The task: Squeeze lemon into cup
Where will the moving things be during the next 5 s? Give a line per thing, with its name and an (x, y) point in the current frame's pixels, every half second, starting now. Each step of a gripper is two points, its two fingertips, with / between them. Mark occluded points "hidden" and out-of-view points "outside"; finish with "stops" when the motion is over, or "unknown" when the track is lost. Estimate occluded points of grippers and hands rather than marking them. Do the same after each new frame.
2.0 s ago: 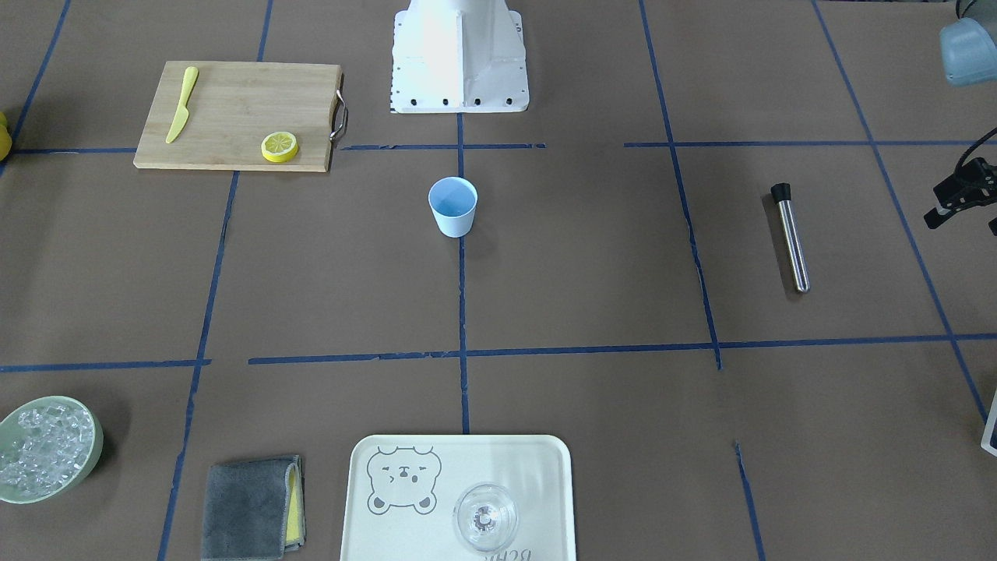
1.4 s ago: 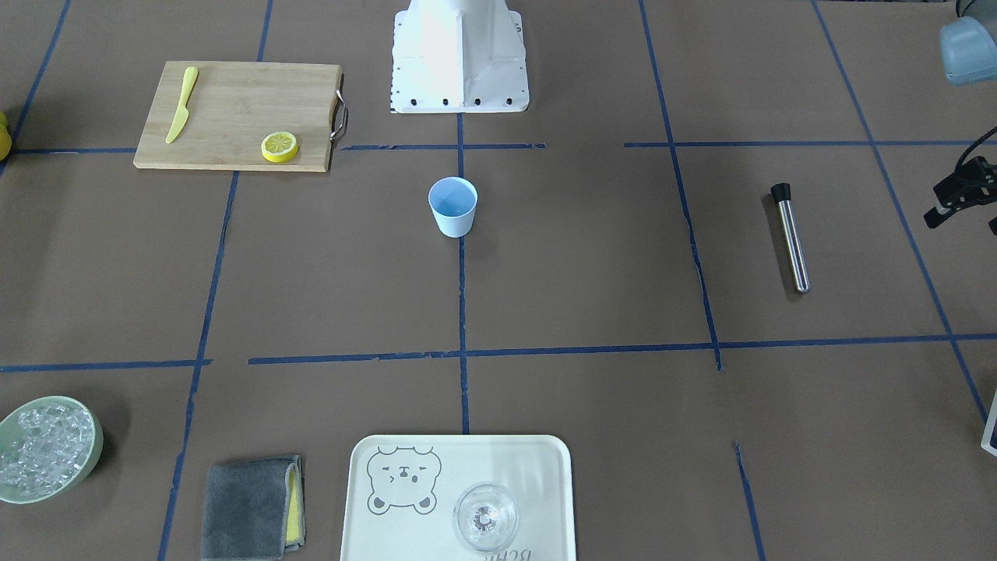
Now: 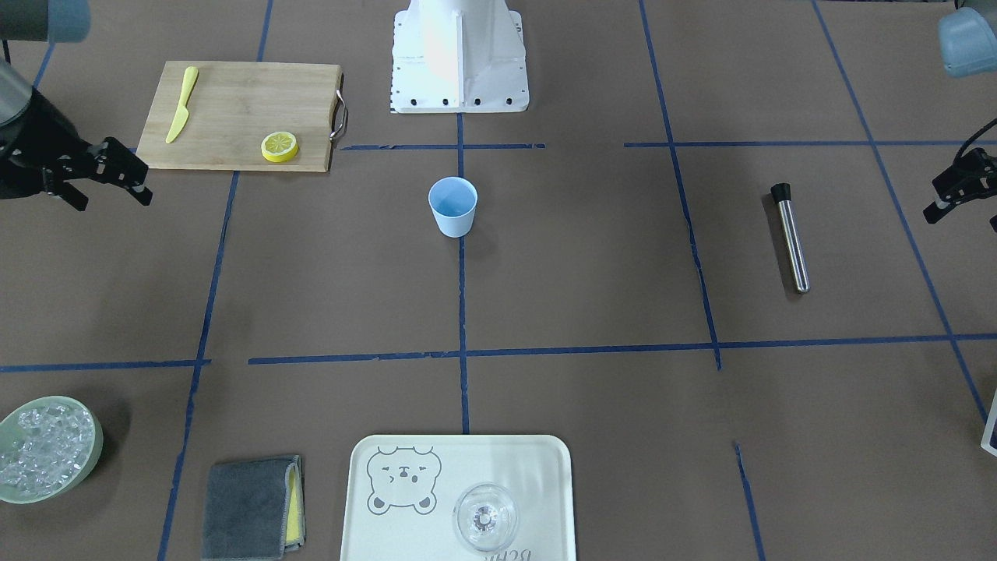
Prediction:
robot's right gripper: (147, 202)/(87, 207) (253, 164)/(197, 164) (305, 142)/(254, 141) (299, 141)/(250, 143) (299, 143)/(251, 145) (302, 142)/(254, 145) (306, 143)/(258, 145) (305, 146)/(257, 147) (302, 148)/(261, 150) stops

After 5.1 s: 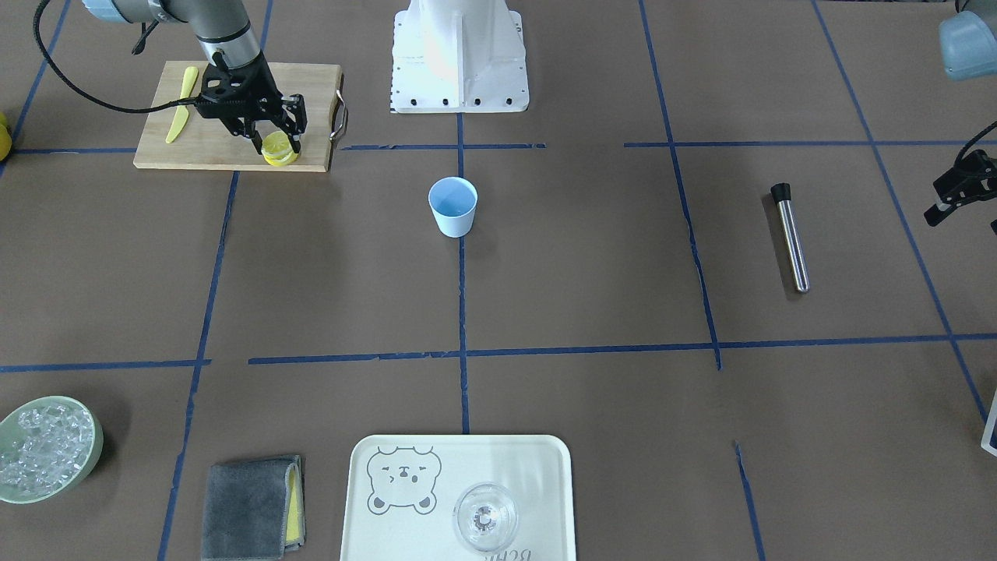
lemon slice: (277, 143) (279, 139) (281, 136) (327, 146) (373, 156) (418, 166) (434, 175) (446, 185) (453, 194) (453, 200) (453, 206)
robot's left gripper: (993, 233)/(931, 222) (992, 233)/(930, 222) (993, 233)/(931, 223) (992, 233)/(930, 223) (992, 234)/(930, 224) (991, 236)/(930, 226) (991, 242)/(931, 231) (992, 242)/(931, 232) (992, 243)/(931, 233) (986, 245)/(926, 234) (941, 228)/(881, 219)
robot's right gripper: (297, 152)/(265, 153) (294, 150)/(269, 151) (298, 141)/(272, 143) (290, 124)/(262, 124) (349, 127)/(319, 126) (437, 170)/(405, 167) (458, 188)/(426, 184) (470, 187)/(437, 183) (473, 188)/(430, 183) (464, 192)/(408, 185) (377, 232)/(314, 228)

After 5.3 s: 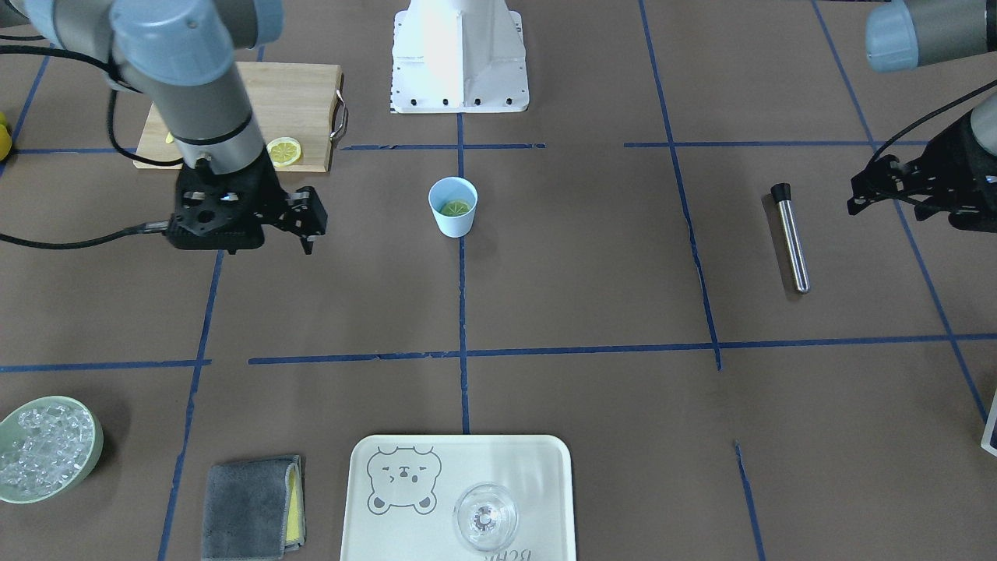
steel muddler with black tip: (790, 237) (790, 237) (790, 237) (790, 237) (789, 236) (787, 232) (767, 243) (733, 249) (652, 222) (570, 194) (530, 186)
robot's left gripper: (915, 216)/(852, 209) (867, 231)/(808, 228) (843, 258)/(791, 255) (830, 264)/(780, 260) (815, 264)/(772, 261) (797, 260)/(782, 259) (787, 256)/(770, 252) (746, 271)/(725, 267) (659, 252)/(637, 245) (588, 201)/(567, 191) (528, 171)/(509, 161)
robot's right gripper: (309, 249)/(240, 249) (116, 248)/(35, 259) (24, 231)/outside (13, 227)/outside (7, 228)/outside (6, 228)/outside outside outside outside outside outside

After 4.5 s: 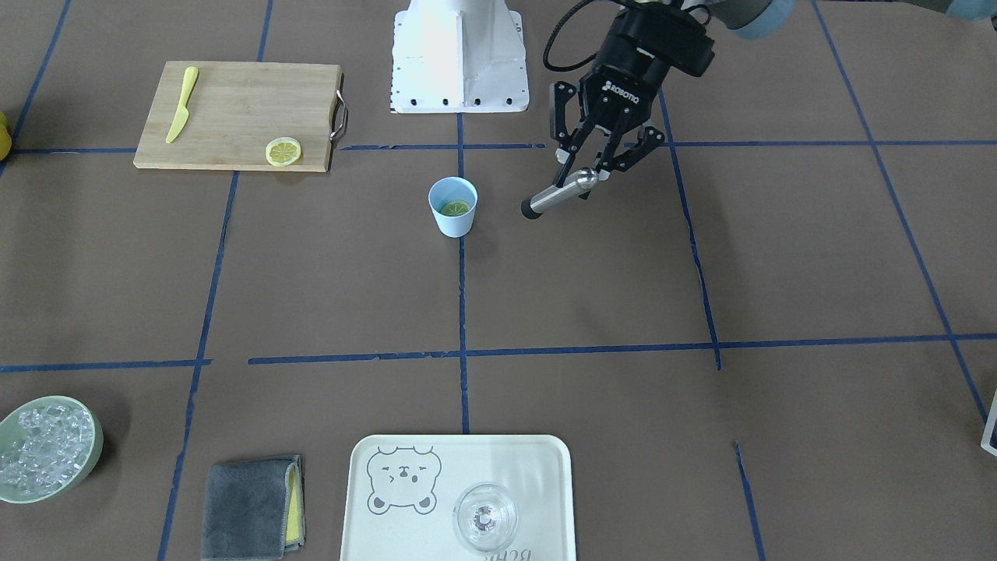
steel muddler with black tip: (562, 192) (526, 185) (490, 178) (469, 179) (466, 189) (465, 197) (470, 189) (475, 181) (509, 179) (603, 188) (697, 197)
robot's left gripper: (581, 197)/(560, 187) (522, 170)/(503, 160) (487, 174)/(468, 165) (482, 181)/(465, 173) (477, 191)/(460, 183) (475, 201)/(458, 193) (475, 200)/(459, 193) (469, 169)/(451, 159) (523, 195)/(505, 185) (649, 223)/(633, 214) (736, 219)/(720, 214)

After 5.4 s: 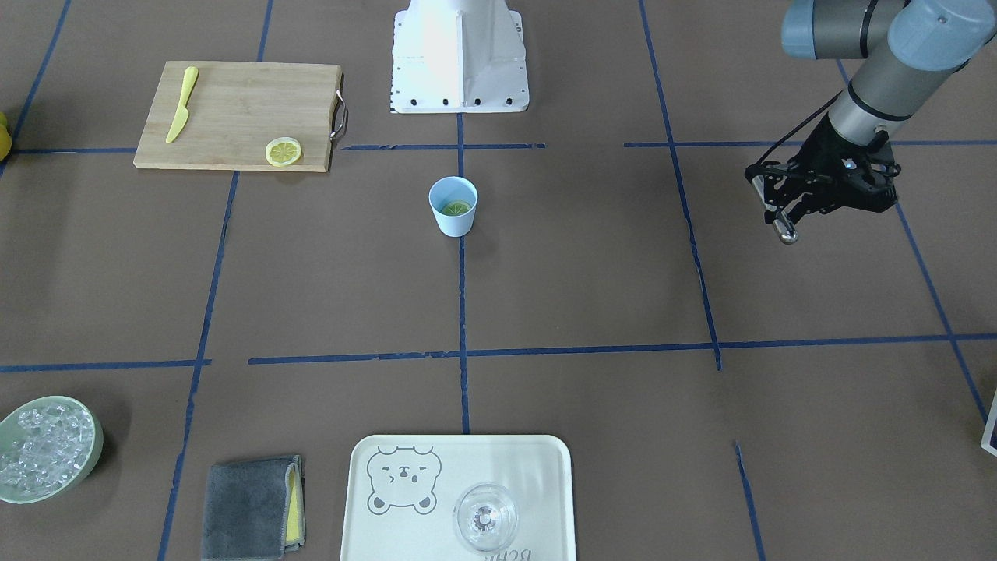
steel muddler with black tip: (773, 204) (787, 211) (798, 218) (799, 228) stops
robot's left gripper: (783, 224)/(766, 220) (810, 229)/(792, 226) (811, 245)/(794, 245) (815, 254)/(799, 255) (833, 256)/(784, 259) (846, 263)/(790, 262) (991, 252)/(925, 244) outside stops

